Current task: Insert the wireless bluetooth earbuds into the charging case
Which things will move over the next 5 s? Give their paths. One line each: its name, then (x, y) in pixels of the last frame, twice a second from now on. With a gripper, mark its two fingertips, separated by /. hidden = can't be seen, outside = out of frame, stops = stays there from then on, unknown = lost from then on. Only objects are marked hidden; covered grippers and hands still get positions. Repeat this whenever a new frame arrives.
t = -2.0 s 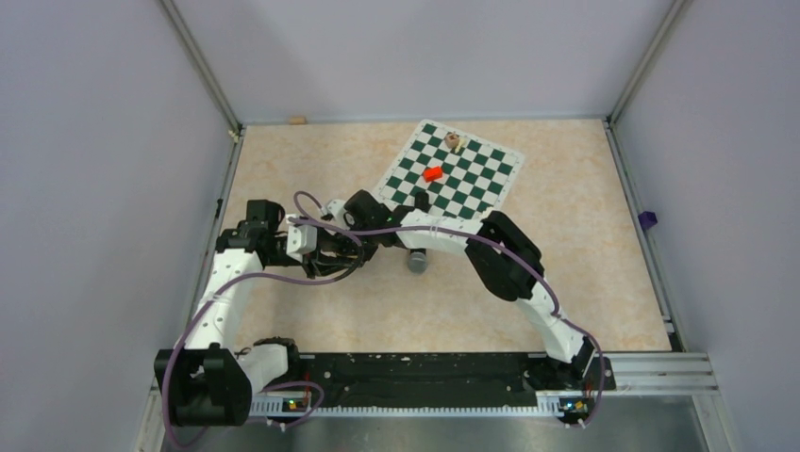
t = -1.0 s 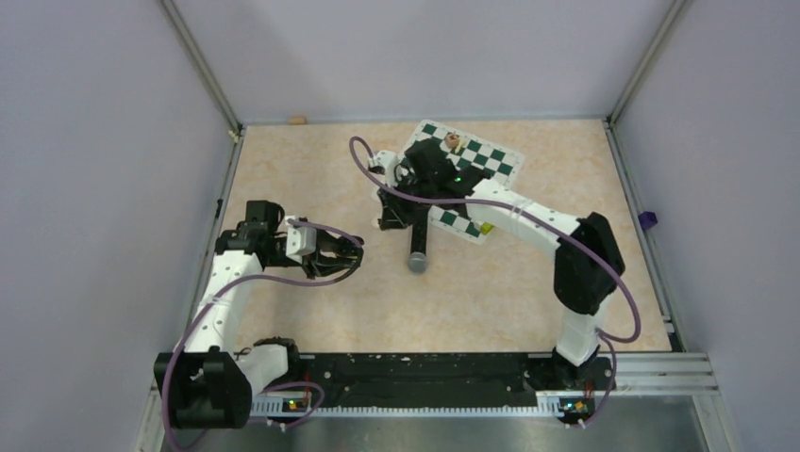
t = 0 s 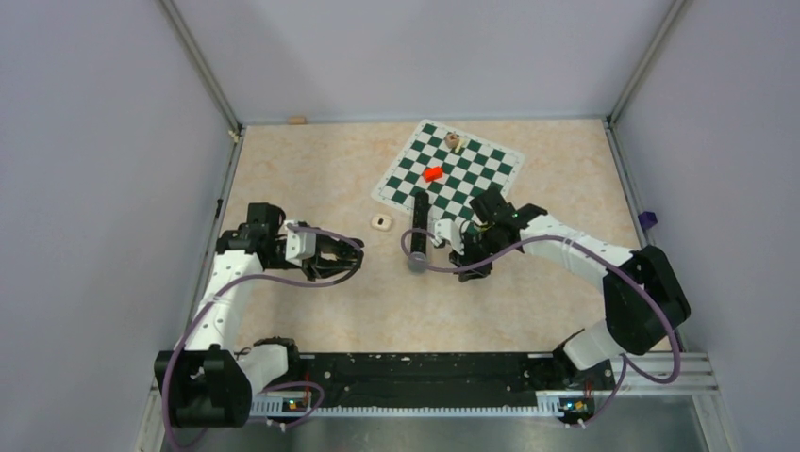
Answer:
robot's right gripper: (460, 278)/(460, 273) (471, 290)/(471, 274) (477, 273)/(483, 247) (475, 281)/(482, 251) (483, 269)/(493, 242) (469, 263)/(476, 241) (471, 273)/(477, 257) (470, 275)/(474, 259) (471, 274)/(475, 262) (473, 269)/(474, 267) (461, 233)/(462, 230)

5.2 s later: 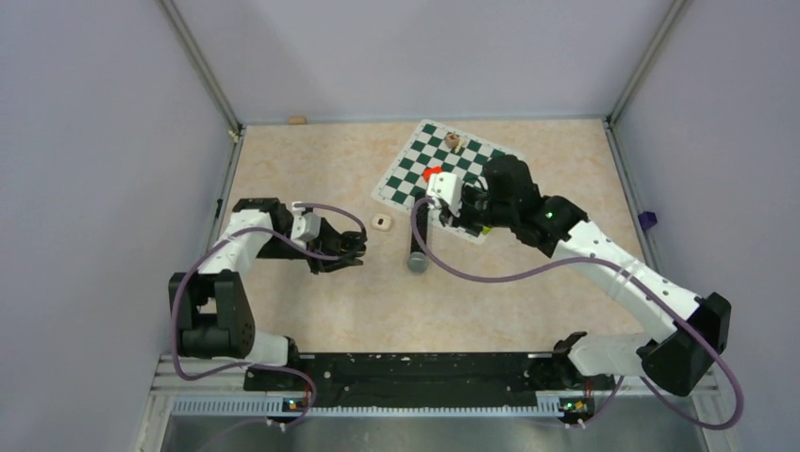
black charging case: (355, 242) (372, 246) (390, 229) (400, 210) stops
robot's left gripper: (364, 251)/(363, 261) (374, 261)/(372, 270) (397, 216)/(399, 225) (411, 219)/(414, 227) stops
robot's right gripper: (443, 216)/(444, 212) (419, 219)/(420, 215) (438, 195)/(439, 192) (423, 190)/(425, 187) (411, 194)/(412, 192) (413, 193)/(414, 190) (412, 193)/(414, 190) (412, 197)/(413, 194) (408, 198)/(410, 195) (404, 195)/(405, 193) (405, 191)/(407, 189)

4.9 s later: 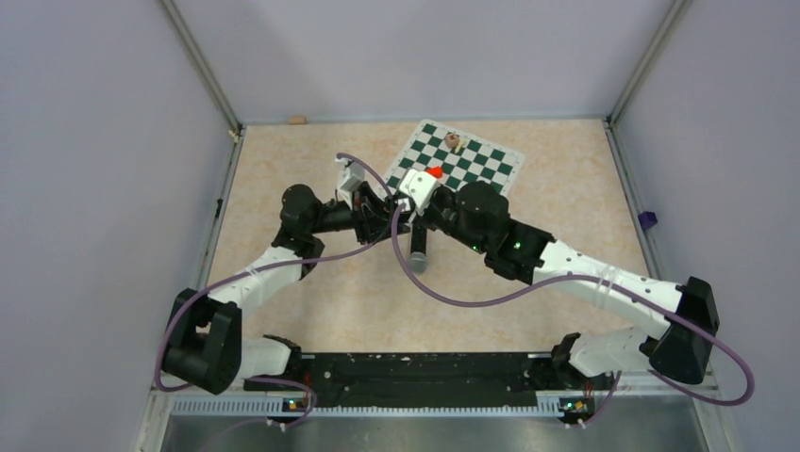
black charging case: (398, 206) (398, 206) (398, 207) (396, 212) (395, 217) (381, 208) (362, 199) (350, 200) stops
robot's left gripper: (410, 220)/(410, 227) (409, 221)/(409, 228) (408, 221)/(409, 229) (408, 224)/(408, 232) (406, 226)/(407, 235) (403, 227)/(404, 236) (367, 201)/(369, 211) (358, 207)/(360, 217) stops
robot's right gripper: (404, 192)/(405, 190) (404, 195)/(406, 192) (405, 196)/(407, 193) (405, 200)/(406, 198) (403, 204)/(404, 202) (403, 206)/(403, 205) (405, 205)/(416, 188) (384, 231)/(393, 225) (378, 237)/(387, 233) (374, 238)/(382, 233) (375, 236)/(377, 235)

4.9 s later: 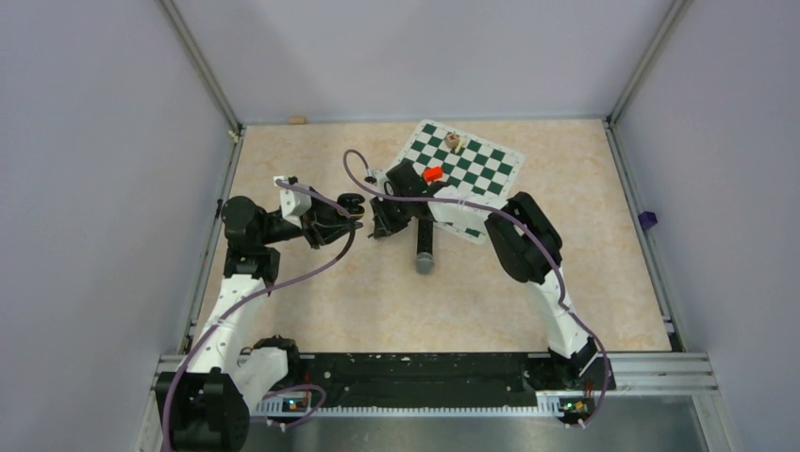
black charging case: (351, 205) (351, 205) (331, 187) (321, 183) (321, 185) (321, 186) (321, 187) (321, 188) (322, 189) (323, 191) (325, 195)
robot's left gripper: (360, 212)/(362, 222) (361, 212)/(363, 223) (340, 191)/(344, 200) (329, 188)/(333, 197) (330, 192)/(334, 200) (329, 194)/(333, 203) (329, 196)/(333, 205) (330, 198)/(334, 207) (330, 198)/(334, 206) (331, 199)/(334, 208) (332, 206)/(335, 215)
robot's right gripper: (375, 237)/(378, 235) (376, 236)/(378, 234) (334, 202)/(347, 186) (327, 208)/(342, 186) (318, 209)/(328, 185) (315, 210)/(321, 186) (318, 200)/(322, 177) (334, 193)/(340, 171) (332, 188)/(341, 167) (328, 173)/(336, 151) (328, 190)/(330, 169)

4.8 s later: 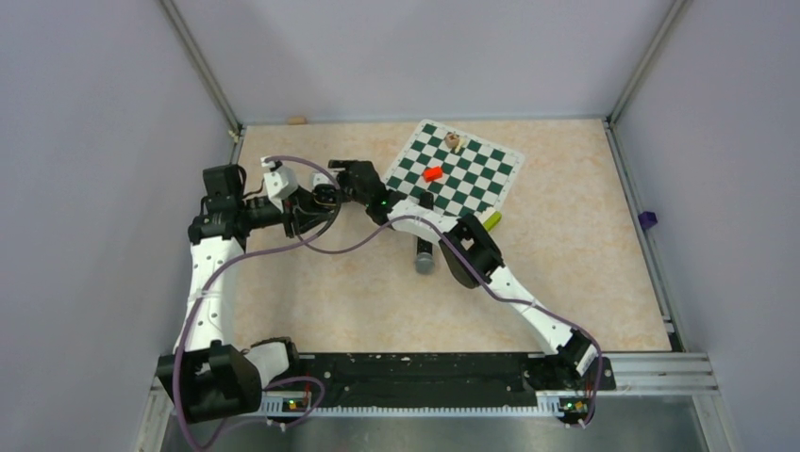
robot's right gripper: (329, 187)/(333, 165) (326, 202)/(324, 186) (344, 245)/(337, 233) (362, 258)/(358, 246) (351, 255)/(343, 236) (349, 259)/(341, 247) (346, 257)/(339, 249) (345, 258)/(339, 252) (344, 257)/(341, 254) (344, 257)/(341, 254) (369, 254)/(367, 250)

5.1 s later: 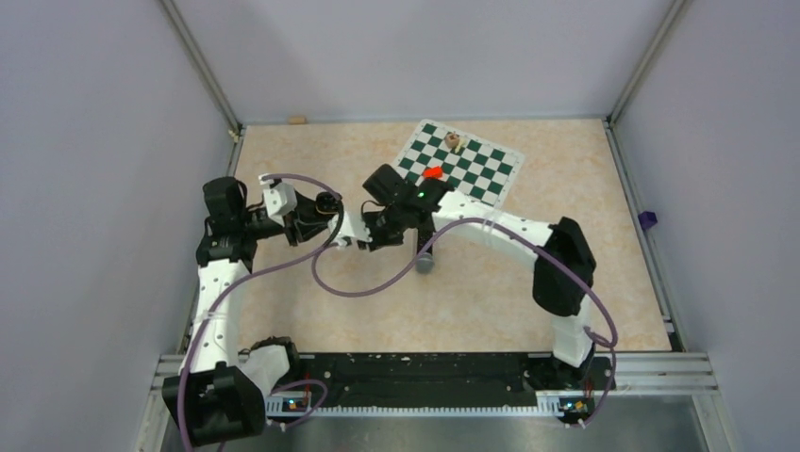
black charging case: (328, 204) (351, 207) (382, 199) (401, 216) (401, 231) (400, 231) (407, 230) (416, 227) (410, 215) stops
robot's left gripper: (336, 210)/(339, 220) (357, 215)/(358, 225) (388, 210)/(387, 219) (409, 226)/(405, 235) (406, 242)/(402, 252) (407, 242)/(402, 252) (409, 241)/(405, 249) (416, 230)/(416, 237) (416, 221)/(415, 230) (419, 227)/(418, 236) (419, 227)/(417, 236)
robot's right gripper: (374, 246)/(372, 242) (422, 178)/(423, 174) (438, 172)/(439, 169) (439, 180)/(439, 176) (432, 188)/(432, 183) (430, 193)/(430, 189) (427, 213)/(427, 208) (432, 204)/(432, 199) (426, 209)/(426, 204) (421, 209)/(421, 205) (418, 215)/(418, 210)

